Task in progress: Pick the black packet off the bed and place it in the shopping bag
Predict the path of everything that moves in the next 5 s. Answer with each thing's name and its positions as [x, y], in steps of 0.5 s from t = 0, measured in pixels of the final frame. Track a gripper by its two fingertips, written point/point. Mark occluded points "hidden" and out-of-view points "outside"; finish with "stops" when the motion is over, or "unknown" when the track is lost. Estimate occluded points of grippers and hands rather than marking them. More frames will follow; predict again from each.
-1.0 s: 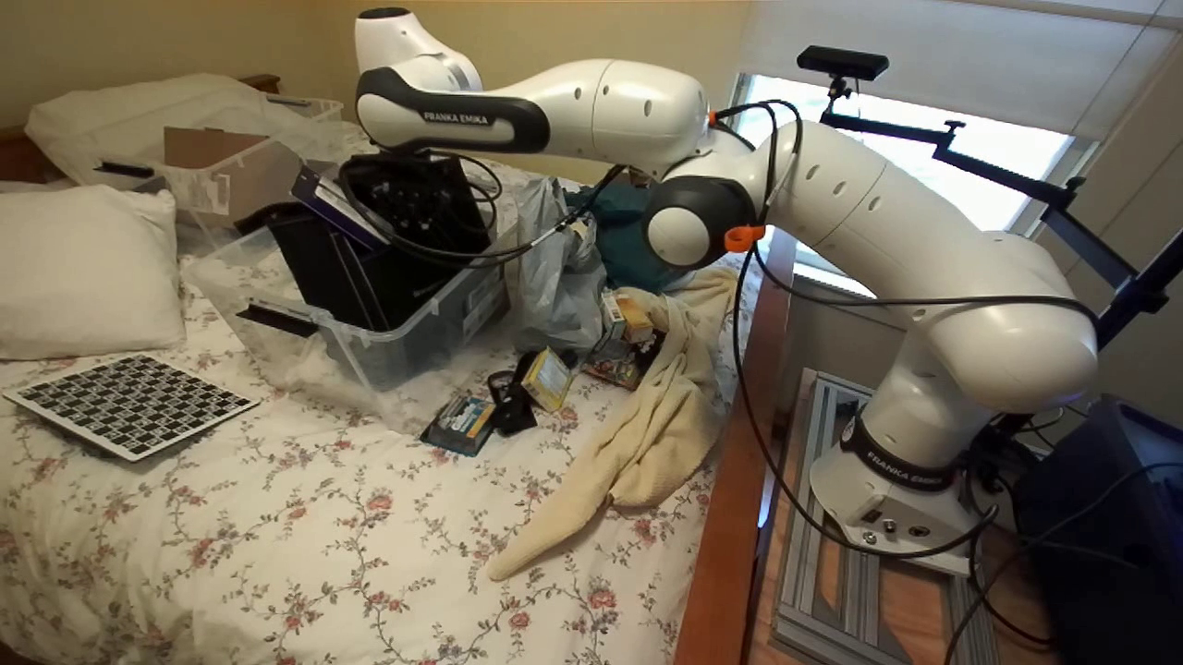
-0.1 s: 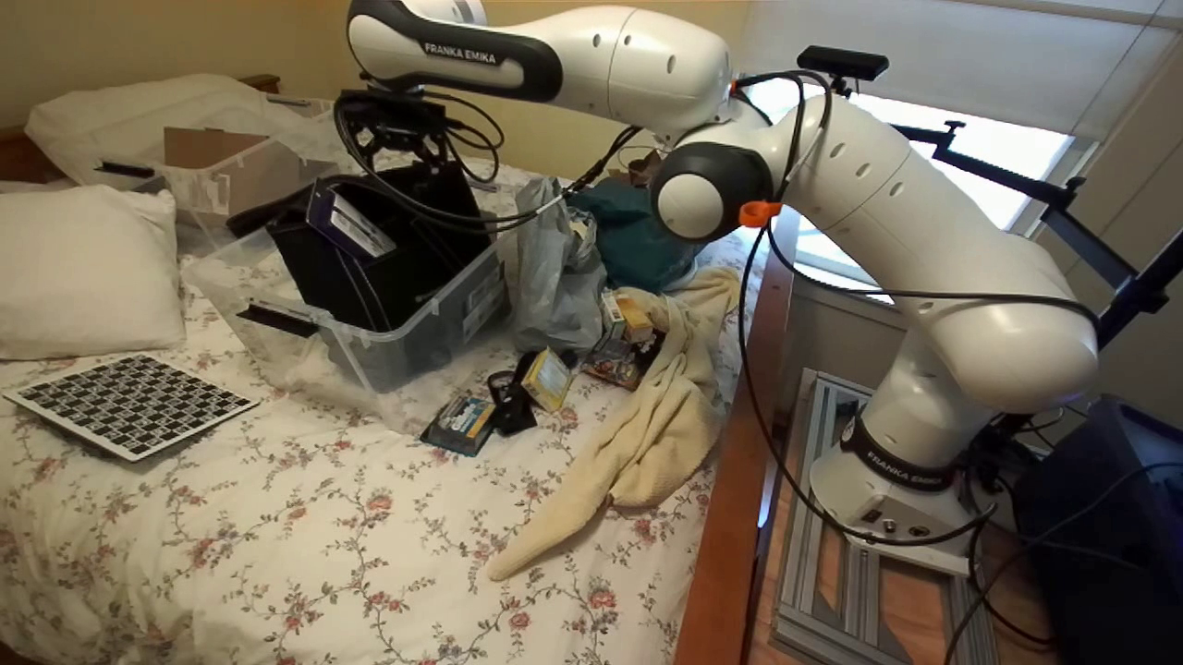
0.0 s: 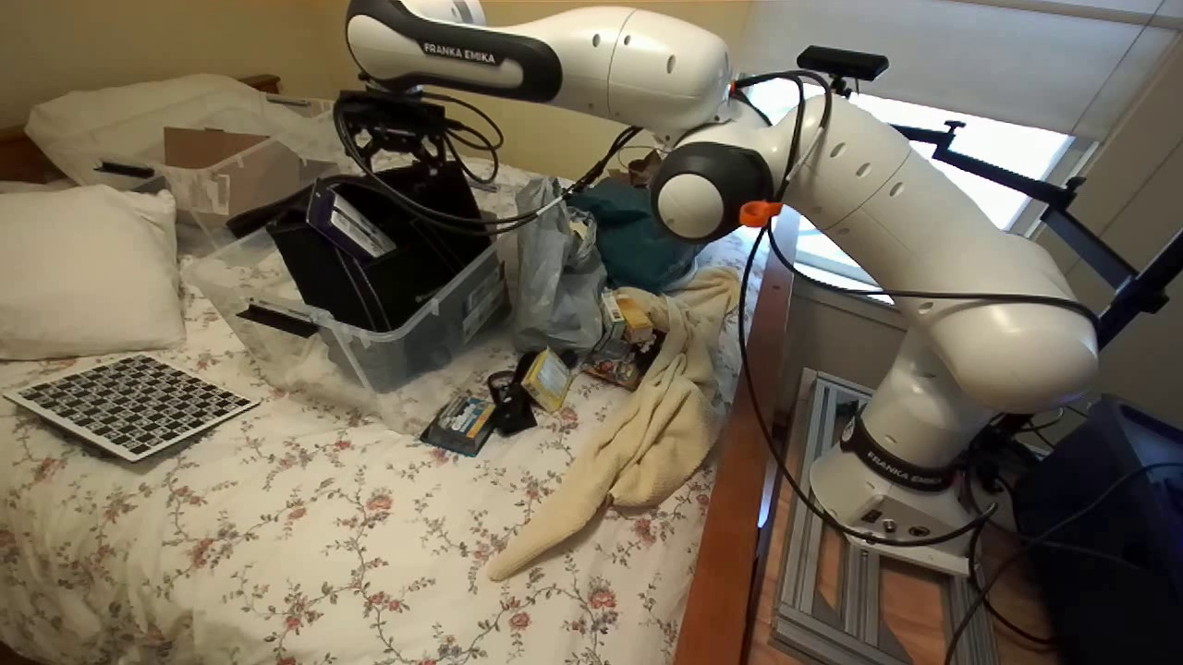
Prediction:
black packet with purple and white label: [351, 220] [351, 220] [351, 222] [351, 224] [353, 225] [362, 229] [371, 232] [382, 235] [388, 236] [389, 246] [389, 255]
gripper: [427, 183]/[374, 177] [402, 190]/[346, 181] [384, 199]/[325, 188] [377, 210]/[318, 198] [354, 223]/[295, 208] [347, 227]/[316, 219] [346, 227]/[337, 223] [359, 225]/[358, 224] [359, 211]/[358, 210] [365, 214]/[365, 213] [370, 223]/[360, 215]

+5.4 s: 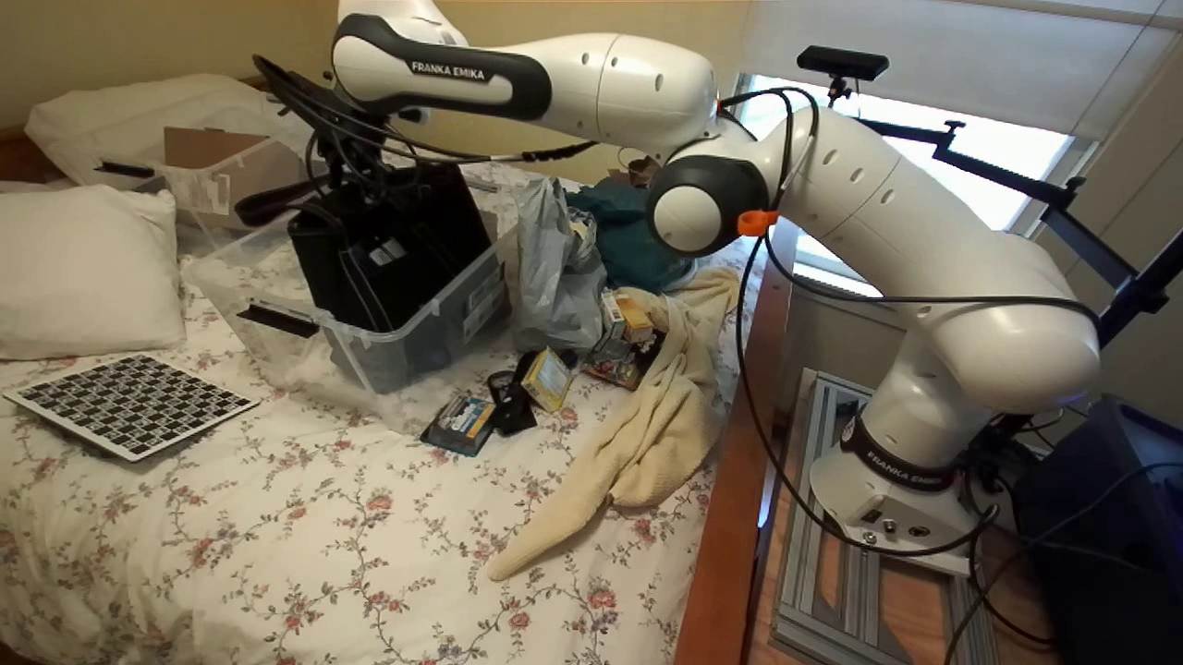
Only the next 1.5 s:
gripper: [364, 209]/[338, 186] [363, 193]/[319, 161] [372, 188]/[317, 163] [386, 191]/[328, 179]

